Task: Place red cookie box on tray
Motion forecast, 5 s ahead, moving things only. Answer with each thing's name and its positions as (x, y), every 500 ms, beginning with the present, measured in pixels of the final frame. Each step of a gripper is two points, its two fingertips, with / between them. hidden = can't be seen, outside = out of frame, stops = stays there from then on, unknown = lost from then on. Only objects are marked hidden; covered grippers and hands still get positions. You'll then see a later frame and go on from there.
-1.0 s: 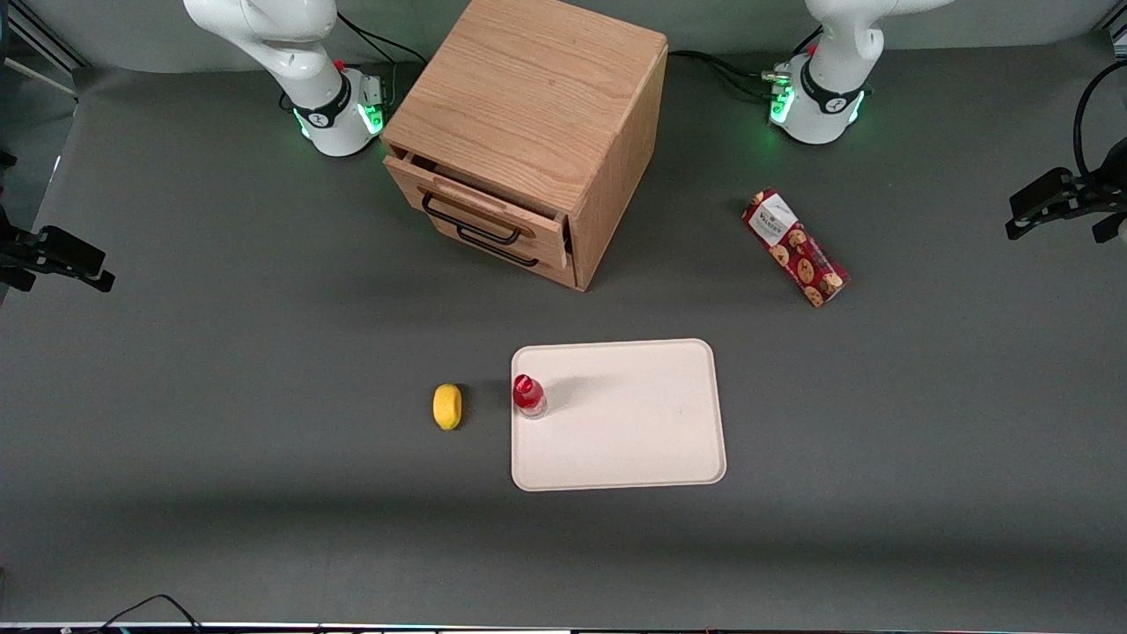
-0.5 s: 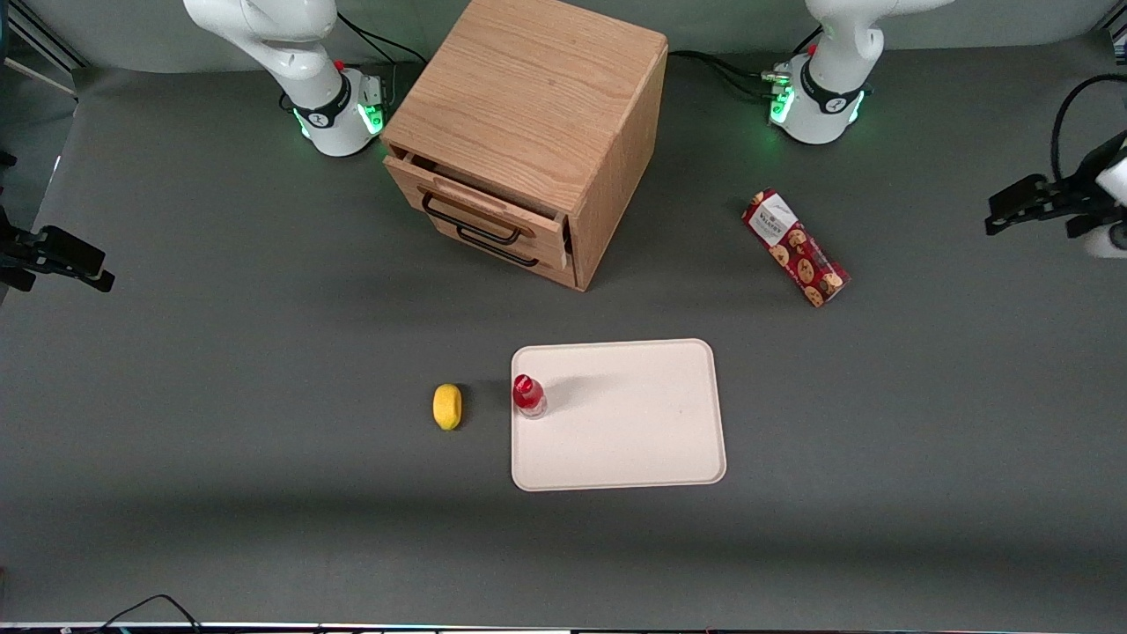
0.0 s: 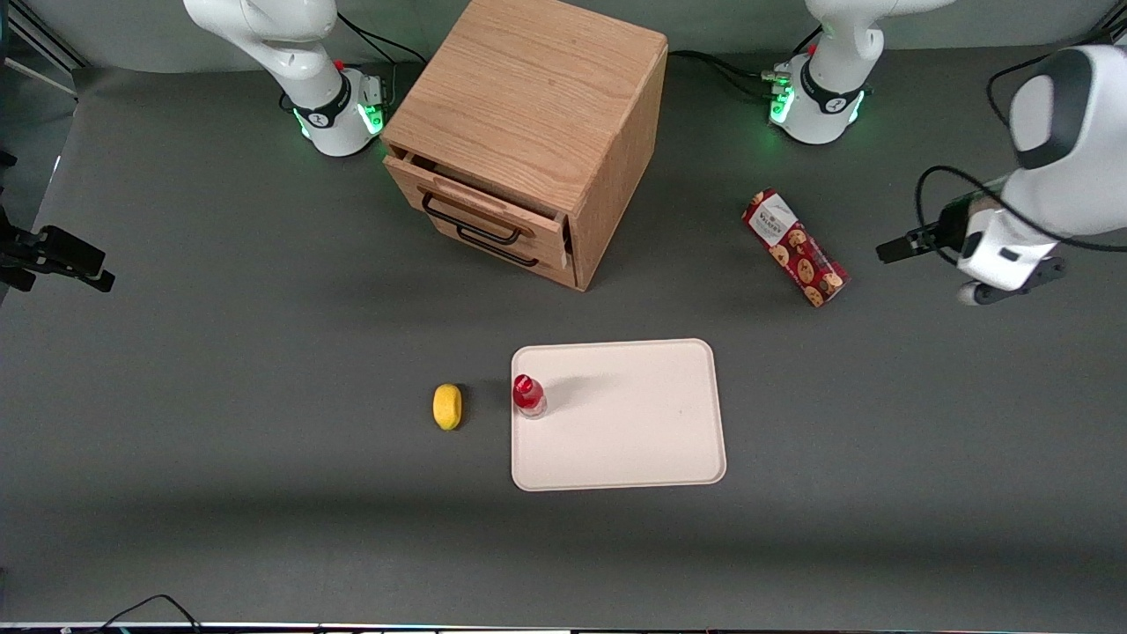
red cookie box: (796, 248) (796, 248) (796, 248) (795, 248) (790, 248) (797, 260) (823, 286) (759, 369) (714, 407) (700, 403) (699, 402)
gripper: (879, 254)/(931, 234) (818, 262)/(858, 239) (794, 259)/(827, 233) (779, 262)/(809, 237) (785, 248)/(790, 244) (790, 253)/(793, 251) (822, 283)/(825, 281) (757, 368)/(760, 367) (713, 408)/(716, 408) (698, 399)/(701, 399) (691, 399)/(706, 400)

